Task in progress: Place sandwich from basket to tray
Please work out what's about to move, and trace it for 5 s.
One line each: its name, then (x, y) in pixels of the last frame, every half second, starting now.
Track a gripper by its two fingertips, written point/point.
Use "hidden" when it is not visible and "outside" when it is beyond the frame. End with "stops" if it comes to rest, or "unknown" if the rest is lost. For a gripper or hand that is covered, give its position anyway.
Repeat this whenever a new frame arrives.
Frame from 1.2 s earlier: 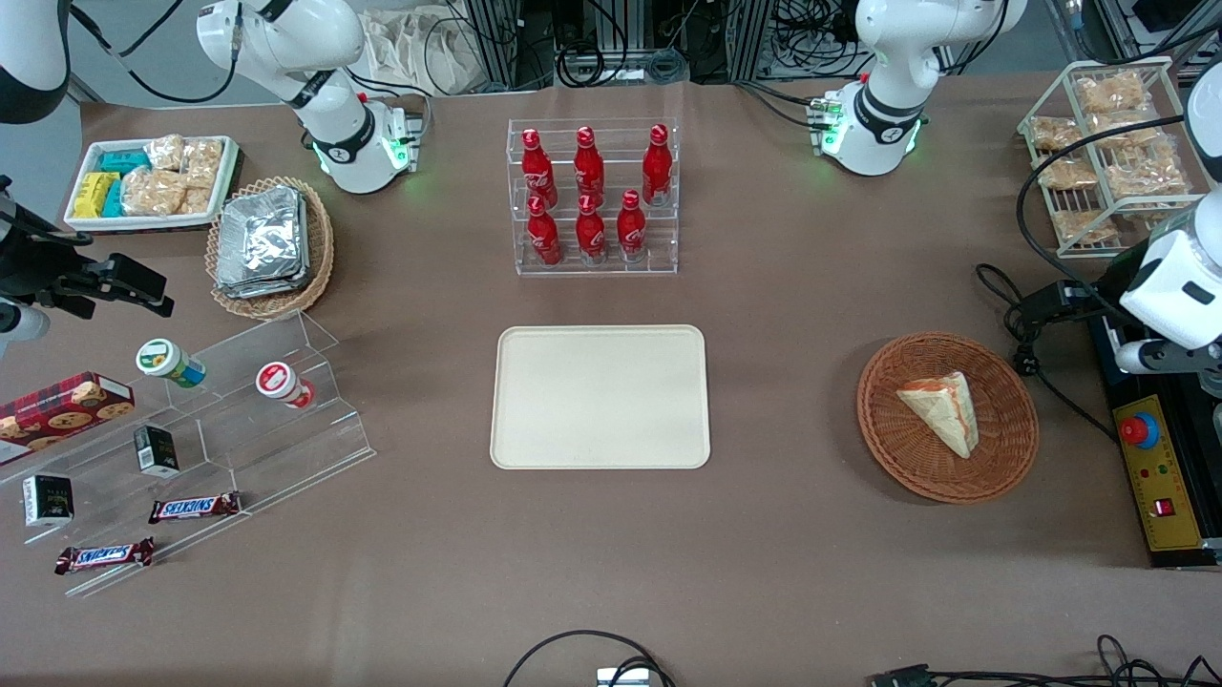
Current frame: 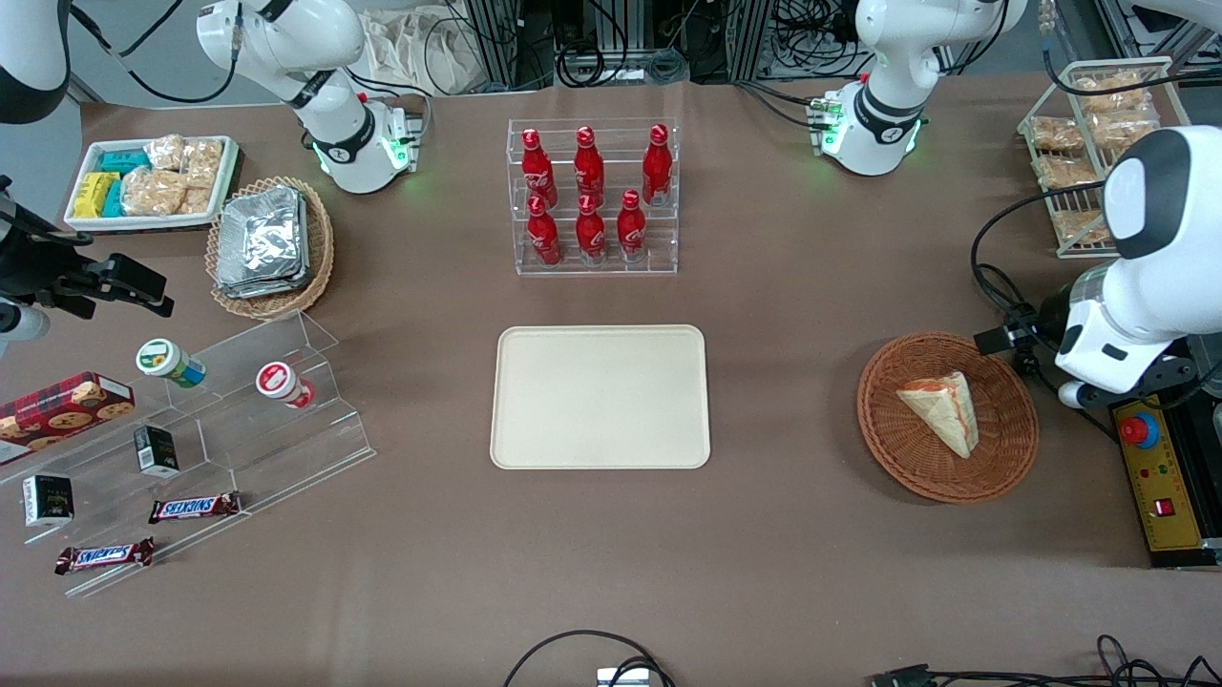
triangular sandwich: (943, 410) (943, 410) (943, 410) (943, 410) (945, 414) (947, 419) (957, 411) (930, 396) (799, 390) hidden hidden
gripper: (982, 346)/(1043, 326) (972, 382)/(1016, 353) (953, 398)/(987, 365) (947, 414)/(977, 376) (928, 410)/(959, 374) (939, 415)/(952, 398) (951, 405)/(958, 397) (948, 379)/(959, 373) (789, 356)/(799, 354) (689, 364)/(699, 364) (667, 377)/(684, 376)

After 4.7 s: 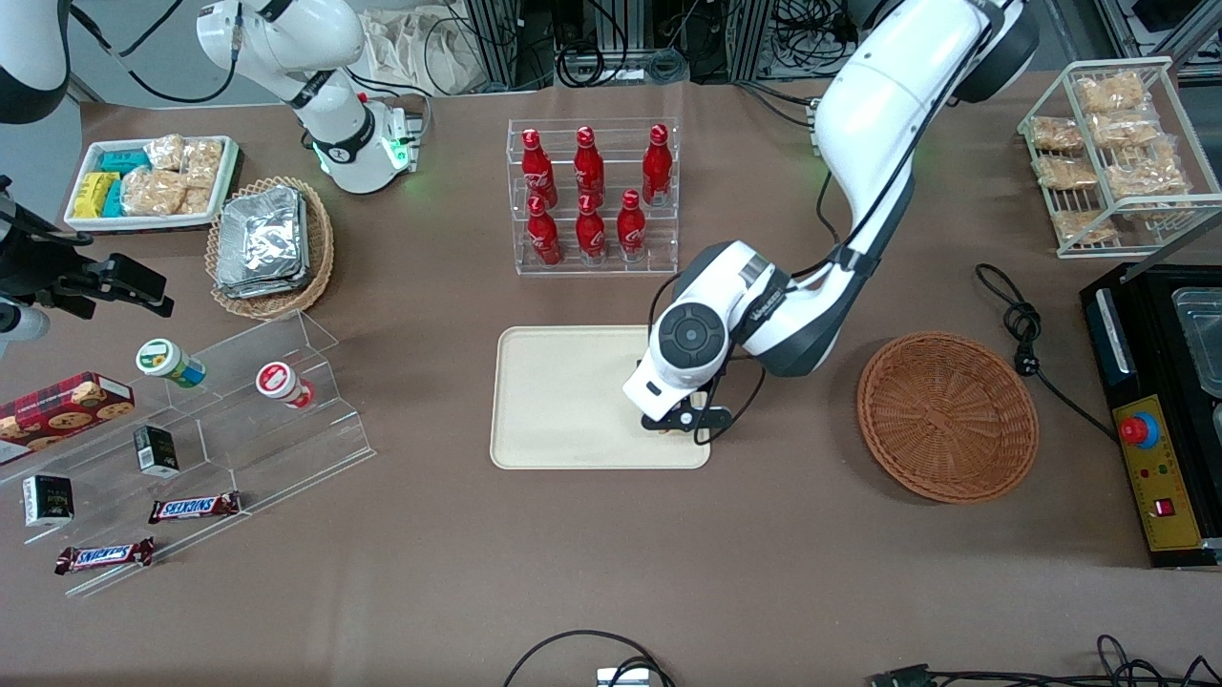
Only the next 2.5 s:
gripper: (674, 376)/(684, 376) (658, 376)/(692, 375) (655, 382)/(708, 377) (730, 366)/(792, 352) (848, 349)/(916, 327) (966, 323)/(1039, 311)

